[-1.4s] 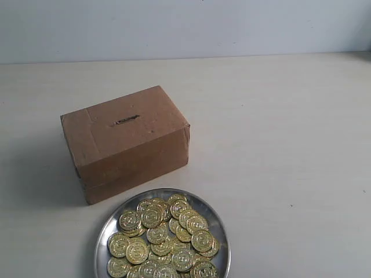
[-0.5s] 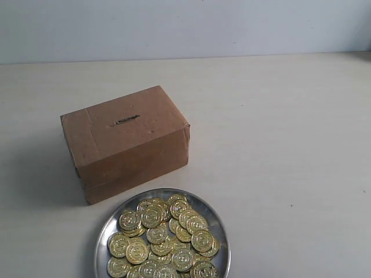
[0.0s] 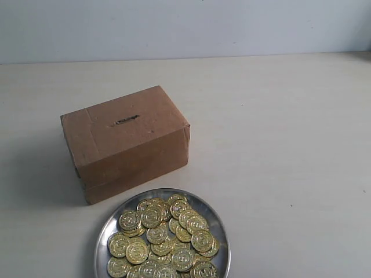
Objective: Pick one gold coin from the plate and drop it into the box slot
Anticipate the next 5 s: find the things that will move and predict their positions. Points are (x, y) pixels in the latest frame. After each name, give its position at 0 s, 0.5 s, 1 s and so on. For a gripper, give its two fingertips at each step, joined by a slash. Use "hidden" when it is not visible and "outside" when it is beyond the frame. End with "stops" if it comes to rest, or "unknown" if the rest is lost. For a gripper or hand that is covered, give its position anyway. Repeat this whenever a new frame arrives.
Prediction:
robot's right gripper: outside outside outside outside outside (335, 57)/(335, 57) (272, 132)/(272, 132) (235, 181)/(235, 180) (190, 262)/(191, 246) outside/(182, 241) (179, 277)/(187, 240)

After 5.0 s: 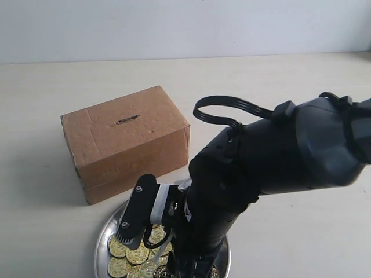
robot's right gripper: (179, 277)/(187, 240) (177, 273)/(185, 236) (179, 275)/(187, 240) (177, 276)/(185, 241) outside/(187, 244) outside/(186, 244) outside/(185, 245) outside/(184, 247) (175, 275)/(182, 248) (170, 263)/(177, 234) (148, 266)/(157, 235)

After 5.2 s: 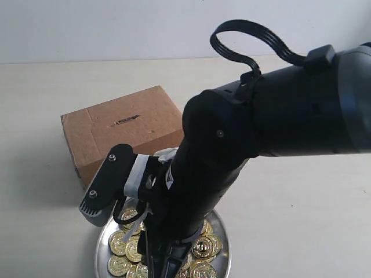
gold coin: hidden hidden hidden hidden (116, 194) (105, 186) (103, 183) hidden hidden hidden hidden
robot's left gripper: outside outside outside (50, 188)/(50, 188) (72, 185)/(73, 184) (71, 190)/(83, 172) (87, 187)/(96, 169) (107, 191)/(116, 174) (109, 188)/(115, 177) (111, 182)/(111, 182) (111, 181)/(112, 180)
robot's right gripper: (148, 266)/(156, 235) (149, 266)/(154, 234) (135, 244)/(136, 212) (124, 226)/(126, 193) (117, 215)/(119, 182) (102, 203)/(108, 171) (100, 201)/(106, 169) (100, 201)/(106, 169) (100, 201)/(106, 169) (99, 199)/(105, 167) (90, 214)/(108, 149)

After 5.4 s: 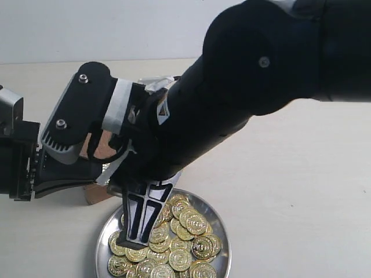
gold coin: (108, 171) (107, 134) (92, 84) (120, 92) (126, 107) (126, 114) (126, 118) hidden hidden hidden hidden
robot's left gripper: (106, 175)/(107, 174) (107, 136)/(107, 136) (94, 85)/(94, 86) (123, 93)/(123, 94) (127, 112)/(127, 113) (127, 117)/(127, 118) (126, 118)/(128, 122) (111, 59)/(111, 60) outside outside outside
robot's right gripper: (112, 196)/(119, 173) (145, 183)/(145, 183) (218, 228)/(218, 228) (216, 225)/(217, 224) (216, 225)/(216, 224) (216, 225)/(216, 224) (216, 225)/(216, 224) (192, 194)/(192, 194) (137, 87)/(137, 87) (136, 82)/(136, 82) (189, 6)/(189, 6)

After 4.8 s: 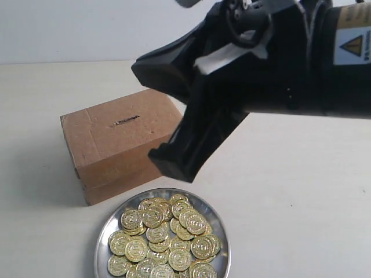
robot's right gripper: (140, 68)/(141, 68) outside outside outside outside outside outside outside outside outside outside

